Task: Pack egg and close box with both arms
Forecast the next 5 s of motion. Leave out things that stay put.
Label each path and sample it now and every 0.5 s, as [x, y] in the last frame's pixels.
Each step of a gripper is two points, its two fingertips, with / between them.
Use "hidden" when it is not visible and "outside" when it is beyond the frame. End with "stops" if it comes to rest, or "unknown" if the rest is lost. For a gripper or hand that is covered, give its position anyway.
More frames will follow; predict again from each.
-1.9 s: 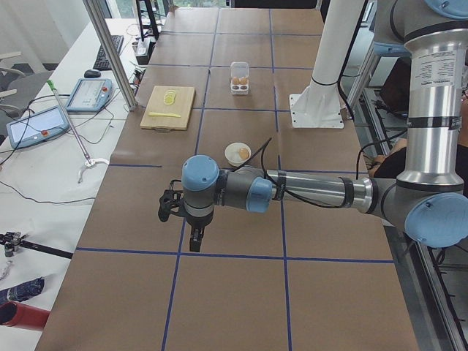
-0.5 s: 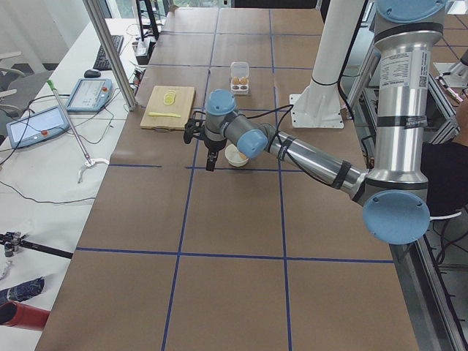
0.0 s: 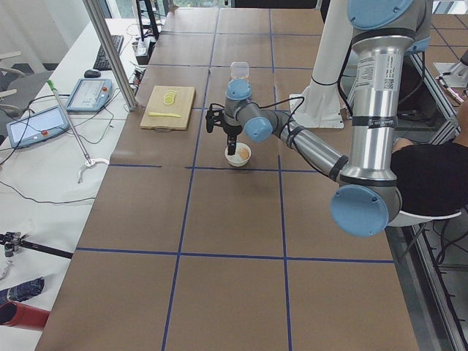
left gripper: [231, 155]/[231, 152] [234, 157]/[234, 154] [236, 159]/[236, 155] [239, 160]/[239, 156] [241, 160]/[241, 156] [243, 159]/[243, 155] [244, 159]/[244, 155] [245, 159]/[245, 154] [246, 158]/[246, 154] [246, 157]/[246, 153] [246, 151]/[246, 148]

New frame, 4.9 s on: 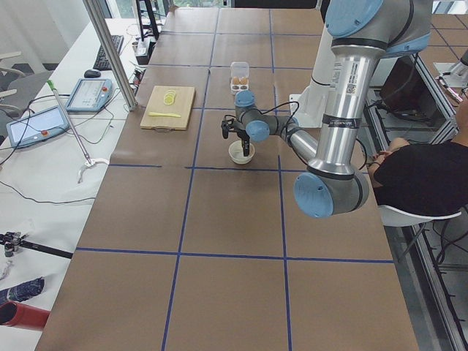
left gripper: [246, 156]/[246, 152] [243, 135]/[243, 131] [239, 113]/[239, 110] [238, 97]/[238, 94] [240, 94]/[240, 91] [243, 92]/[243, 89] [243, 90]/[243, 87] [233, 84]/[233, 81] [215, 89]/[215, 86] [195, 94]/[196, 91] [182, 103]/[183, 100]
right gripper: outside outside outside outside outside outside outside [219, 12]/[219, 10] [224, 28]/[224, 25] [229, 45]/[229, 42] [233, 59]/[233, 56]

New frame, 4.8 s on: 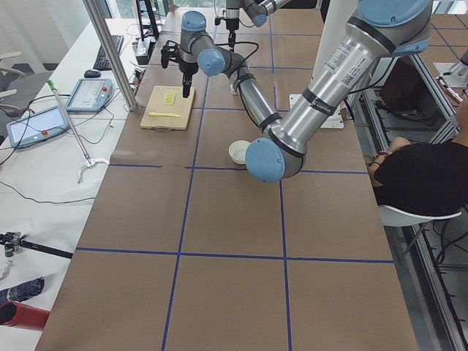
left gripper: [185, 97]/[186, 94] [178, 110]/[179, 106] [171, 122]/[172, 118] [164, 142]/[164, 137] [157, 169]/[154, 164] [161, 200]/[157, 194] [171, 232]/[168, 227] [189, 255]/[185, 251] [201, 268]/[197, 264] stops
right gripper: [232, 54]/[232, 51] [234, 64]/[234, 61] [237, 73]/[237, 70] [230, 70]/[231, 68] [219, 54]/[220, 51] [218, 33]/[218, 31] [221, 13]/[222, 10] outside outside outside outside

